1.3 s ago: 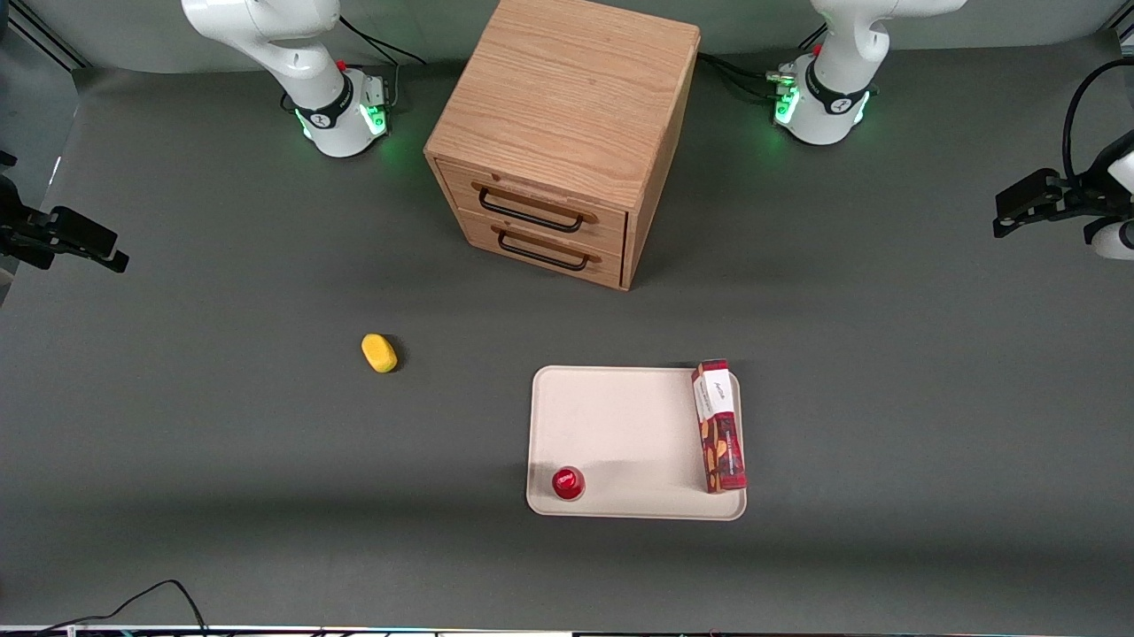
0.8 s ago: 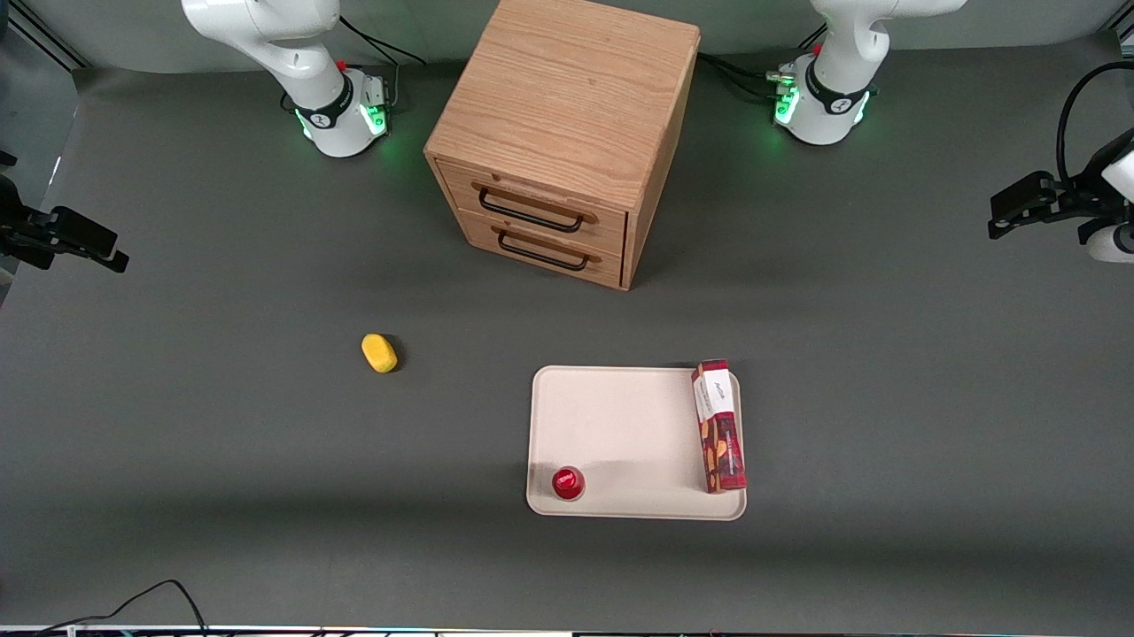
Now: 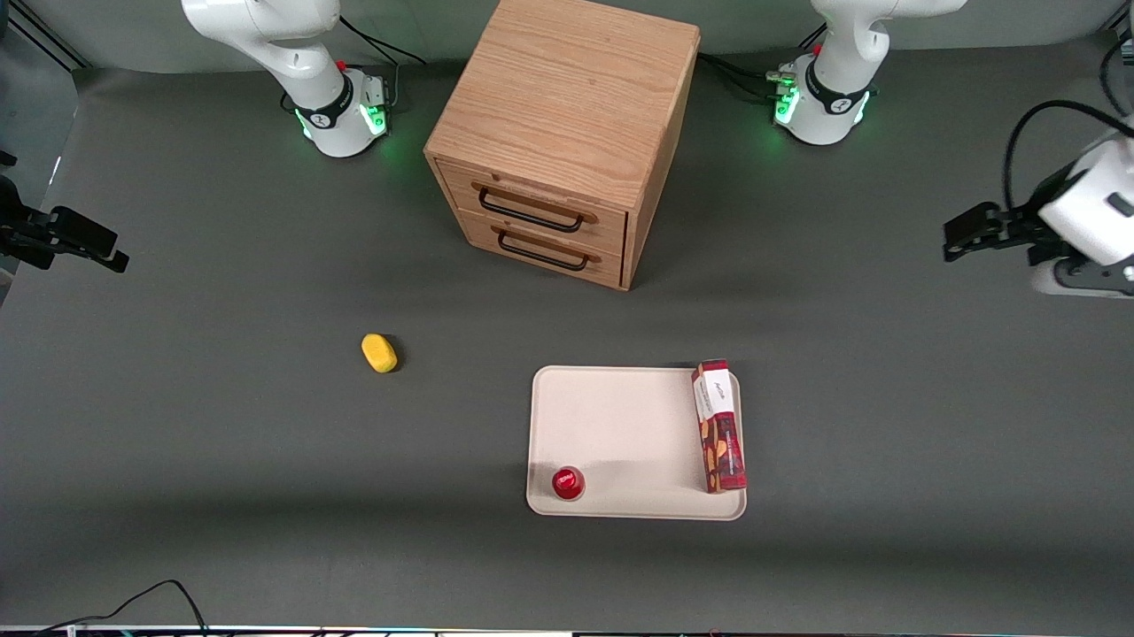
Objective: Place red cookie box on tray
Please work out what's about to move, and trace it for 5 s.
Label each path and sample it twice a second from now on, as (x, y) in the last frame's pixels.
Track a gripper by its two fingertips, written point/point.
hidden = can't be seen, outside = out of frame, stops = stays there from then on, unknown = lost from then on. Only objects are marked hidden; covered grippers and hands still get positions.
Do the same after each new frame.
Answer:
red cookie box: (719, 426) (719, 426) (719, 426) (719, 426) (719, 426) (720, 426) (727, 425) (774, 370) (856, 274) (953, 245) (935, 263)
gripper: (947, 255)/(1025, 259) (837, 290)/(909, 286) (746, 384)/(809, 374) (693, 431)/(747, 421) (693, 437)/(741, 427) (708, 439)/(741, 433) (728, 435)/(734, 434) (775, 386)/(778, 385) (857, 293)/(861, 292) (954, 262)/(959, 262) (959, 273)/(963, 273)

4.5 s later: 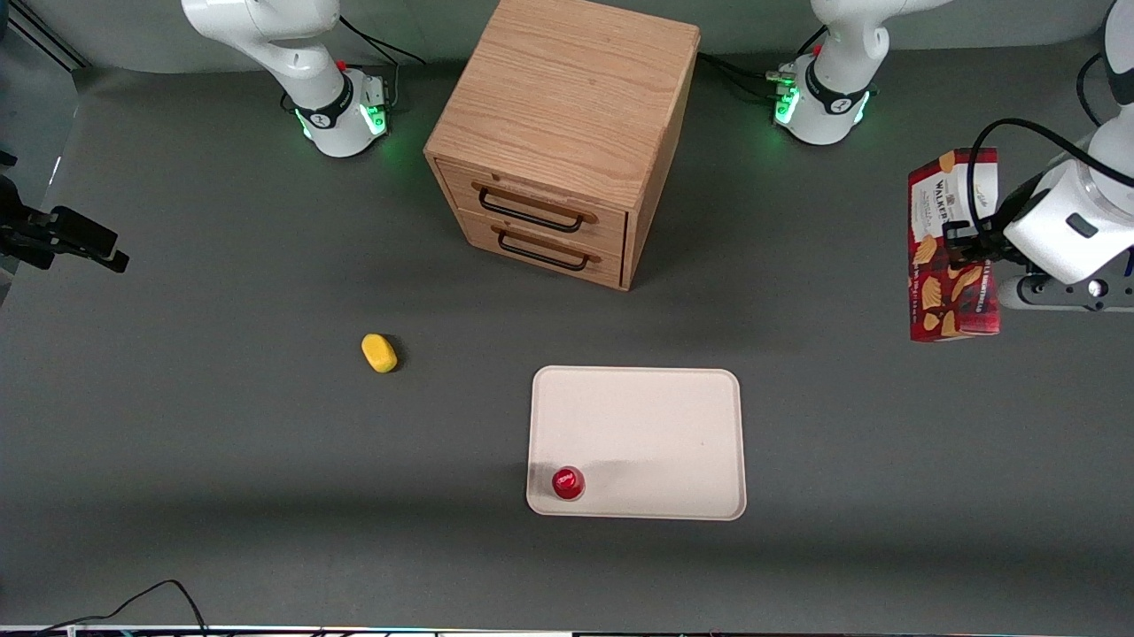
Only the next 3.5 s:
red cookie box: (953, 244) (936, 263) (919, 281) (905, 297) (901, 301) stops
gripper: (953, 263)/(958, 263) (959, 272)/(963, 272) (929, 291)/(932, 290) (904, 307)/(907, 307) (896, 313)/(910, 310) (896, 311)/(942, 303) (948, 281)/(1008, 276) (946, 241)/(1020, 238)

